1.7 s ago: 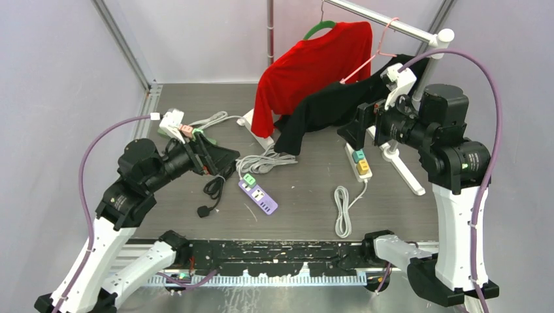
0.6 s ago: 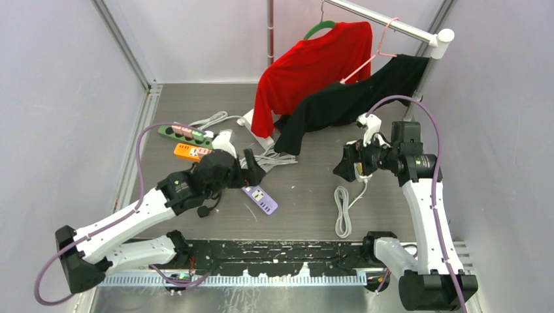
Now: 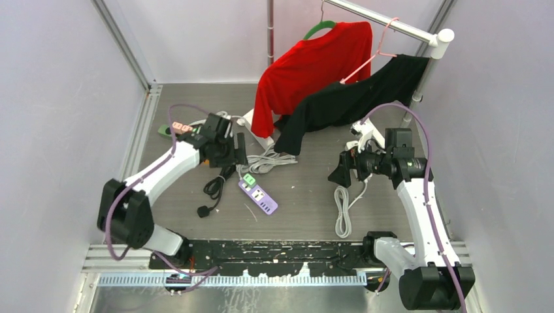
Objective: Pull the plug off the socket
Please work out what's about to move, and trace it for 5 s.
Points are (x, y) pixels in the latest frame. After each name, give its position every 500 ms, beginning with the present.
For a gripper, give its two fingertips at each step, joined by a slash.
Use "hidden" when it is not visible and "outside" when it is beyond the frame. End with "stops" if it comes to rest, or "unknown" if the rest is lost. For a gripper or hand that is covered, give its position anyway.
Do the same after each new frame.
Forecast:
purple power strip: (258, 196) (258, 196) (258, 196) (258, 196) (258, 196) (260, 197) (266, 197) (266, 197) (266, 197) (272, 197) (279, 196)
robot's left gripper: (228, 166)/(248, 164) (241, 157)/(256, 163) (246, 162)/(258, 166) (236, 192)/(250, 189) (236, 172)/(251, 171) (245, 183)/(259, 183) (268, 198)/(280, 198) (247, 167)/(266, 179) (248, 170)/(257, 189) (258, 179)/(258, 193) (261, 184)/(261, 189)
robot's right gripper: (329, 177)/(345, 165) (328, 181)/(341, 168) (327, 197)/(334, 180) (327, 199)/(333, 181) (327, 198)/(333, 181) (327, 199)/(334, 181) (326, 200)/(332, 182) (326, 200)/(332, 182) (325, 201)/(332, 183) (324, 204)/(330, 184) (323, 206)/(328, 185)

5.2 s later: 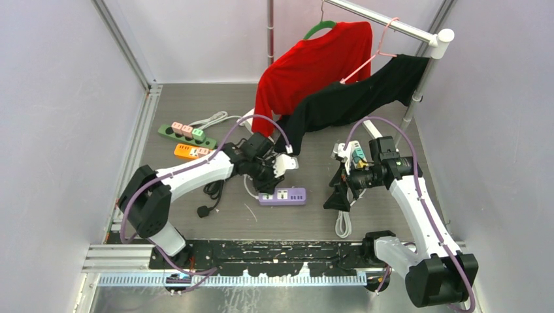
purple power strip: (282, 196) (305, 199) (308, 199) (308, 199) (308, 199) (308, 199) (308, 199) (311, 199) (296, 192) (287, 185) (289, 185)
small green plug adapter: hidden hidden (293, 195) (293, 195) (293, 195) (293, 195) hidden (299, 184) (290, 173) (288, 167) (291, 166)
robot's left gripper: (273, 187)/(273, 192) (299, 191)/(302, 197) (288, 171)/(303, 191) (256, 191)/(273, 197) (254, 191)/(272, 192) (251, 192)/(268, 191) (252, 193)/(268, 191) (256, 196)/(272, 193) (264, 193)/(275, 185) (279, 188)/(287, 181) (290, 186)/(293, 183)
robot's right gripper: (324, 205)/(329, 185) (325, 204)/(330, 185) (327, 210)/(329, 188) (323, 208)/(317, 184) (305, 200)/(304, 176) (302, 199)/(300, 175) (295, 207)/(293, 192) (297, 194)/(298, 187) (288, 173)/(292, 170) (285, 165)/(290, 164) (288, 167)/(293, 166)

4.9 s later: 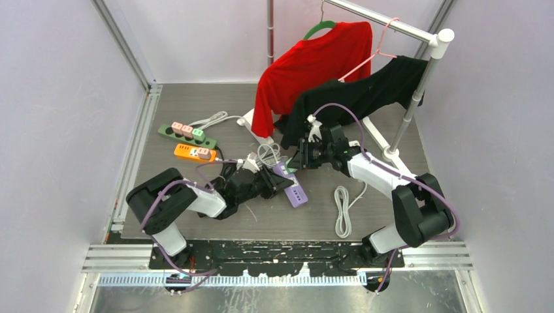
purple power strip: (289, 184) (287, 186) (289, 186) (285, 185) (281, 180) (268, 189) (248, 186) (227, 163) (206, 137) (176, 139) (171, 161)
small green plug adapter: (292, 166) (290, 167) (291, 168) (288, 167) (289, 162) (288, 161) (302, 176) (306, 180) (307, 182) (306, 185) (306, 189)
robot's left gripper: (290, 186)/(292, 183) (287, 189)/(290, 186) (286, 188)/(289, 186) (281, 187)/(285, 185) (279, 182)/(284, 180) (265, 193)/(270, 191) (249, 186)/(255, 186) (229, 149)/(233, 148) (207, 122)/(212, 121) (170, 128)/(177, 126) (163, 165)/(170, 161)
robot's right gripper: (288, 166)/(294, 165) (284, 169)/(290, 168) (287, 169)/(292, 168) (287, 167)/(292, 167) (288, 162)/(294, 162) (287, 160)/(291, 160) (302, 178)/(304, 173) (308, 185)/(309, 179) (308, 185)/(309, 179) (308, 187)/(309, 181) (306, 194)/(306, 188)

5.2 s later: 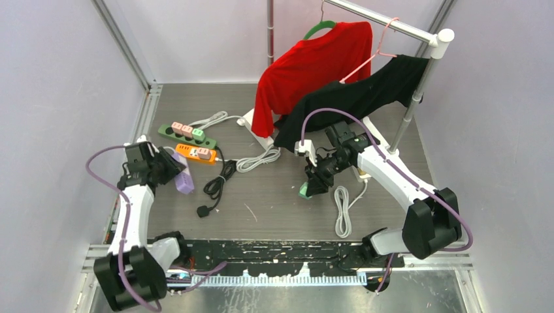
purple power strip: (179, 170) (179, 179) (178, 185) stops
small green plug adapter: (306, 190) (302, 188) (299, 186) (296, 182) (293, 178) hidden hidden hidden hidden (174, 160) (164, 160)
robot's left gripper: (177, 172)/(183, 168) (168, 192)/(175, 179) (165, 187)/(176, 168) (232, 169)/(244, 172) (273, 188)/(286, 210) (279, 171)/(294, 190) (290, 175)/(297, 183) (272, 174)/(280, 181) (196, 170)/(205, 167) (173, 163)/(177, 154) (161, 165)/(167, 154)
robot's right gripper: (307, 194)/(307, 188) (307, 195)/(307, 188) (303, 194)/(304, 188) (296, 182)/(297, 179) (294, 178)/(295, 177) (291, 181)/(292, 181) (291, 182)/(292, 181) (291, 184)/(295, 180) (297, 189)/(304, 179) stops

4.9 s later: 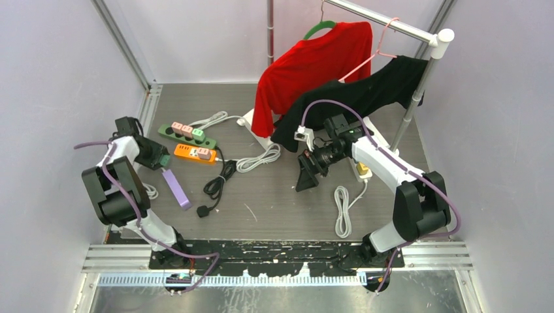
green power strip with black cord: (187, 136) (187, 136) (187, 136) (187, 136) (187, 136) (187, 136) (192, 132) (200, 129) (212, 125) (254, 138) (276, 154)
robot's left gripper: (162, 165)/(167, 156) (161, 162)/(172, 141) (201, 158)/(217, 153) (213, 162)/(232, 161) (216, 175)/(231, 178) (226, 175)/(227, 175) (212, 146)/(214, 145) (209, 110)/(211, 110) (207, 87)/(209, 87) (243, 101)/(245, 101) (300, 131)/(301, 132)
robot's right gripper: (297, 189)/(304, 177) (300, 191)/(307, 176) (315, 198)/(319, 176) (319, 205)/(318, 183) (321, 204)/(320, 183) (321, 204)/(320, 183) (321, 204)/(320, 182) (321, 204)/(319, 182) (321, 204)/(319, 182) (320, 204)/(318, 180) (319, 190)/(322, 169)

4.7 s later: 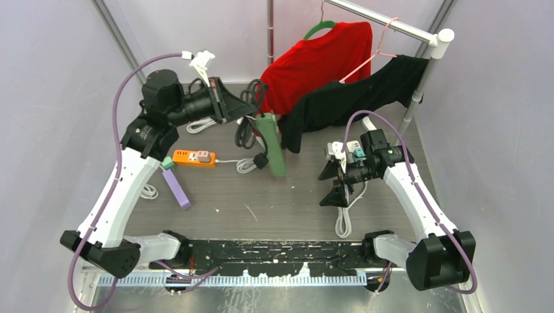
green power strip with black cord: (271, 144) (278, 158) (285, 171) (284, 180) (293, 178) (294, 179) (293, 180) (298, 182) (302, 184) stops
robot's left gripper: (254, 107)/(255, 107) (308, 138)/(309, 139) (266, 161)/(267, 162) (251, 188)/(252, 189) (260, 183)/(261, 184) (259, 183)/(260, 184) (255, 182)/(256, 183) (239, 170)/(255, 176) (260, 170)/(271, 188) (271, 179)/(275, 202) (272, 186)/(273, 200)
robot's right gripper: (320, 203)/(319, 179) (318, 187)/(323, 167) (318, 187)/(323, 167) (315, 197)/(317, 175) (307, 199)/(308, 175) (304, 188)/(308, 165) (303, 189)/(304, 176) (308, 188)/(309, 177) (310, 189)/(312, 180) stops

